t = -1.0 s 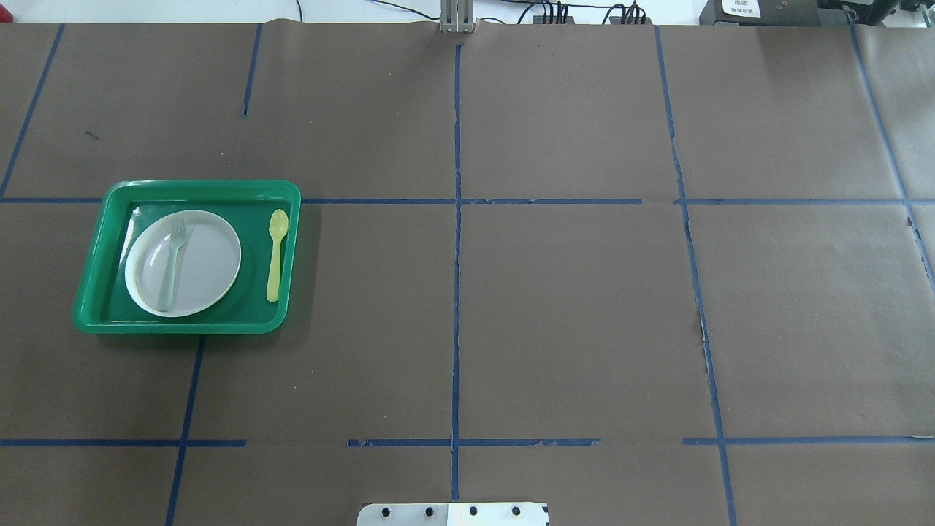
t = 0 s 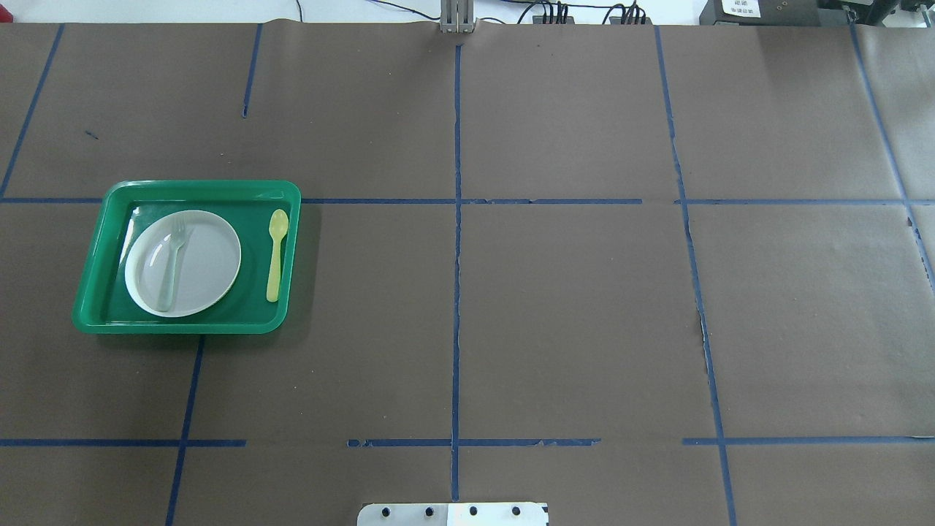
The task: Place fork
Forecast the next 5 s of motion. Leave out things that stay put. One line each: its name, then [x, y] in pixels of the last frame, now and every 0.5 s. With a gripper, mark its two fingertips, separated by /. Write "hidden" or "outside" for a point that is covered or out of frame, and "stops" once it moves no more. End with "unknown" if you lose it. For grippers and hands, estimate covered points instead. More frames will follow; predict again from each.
pale translucent plastic fork: [172, 264] [172, 264] [172, 264] [172, 264] [172, 264] [172, 264] [172, 264] [172, 264] [172, 263] [159, 257] [125, 247]
robot's left gripper: outside outside [18, 191]/[74, 198] [95, 231]/[149, 233] [128, 251]/[179, 252] [142, 261]/[188, 262] [149, 268]/[189, 269] [159, 270]/[185, 271] [171, 270]/[180, 270] [170, 264]/[180, 264] [126, 250]/[136, 250]

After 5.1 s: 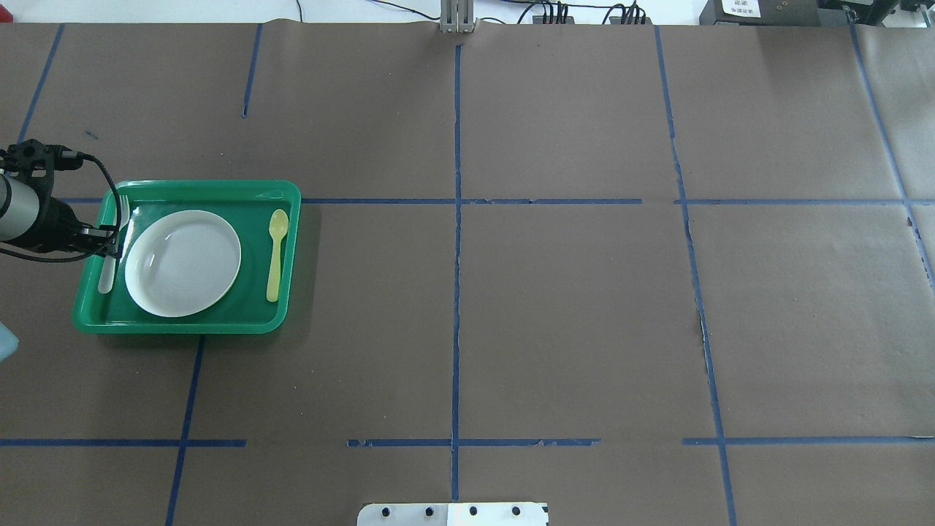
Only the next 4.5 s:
robot's left gripper: [111, 252]/[121, 252] [98, 260]/[108, 260] [102, 261]/[113, 261] [81, 258]/[125, 260] [46, 251]/[98, 252] outside outside outside outside outside

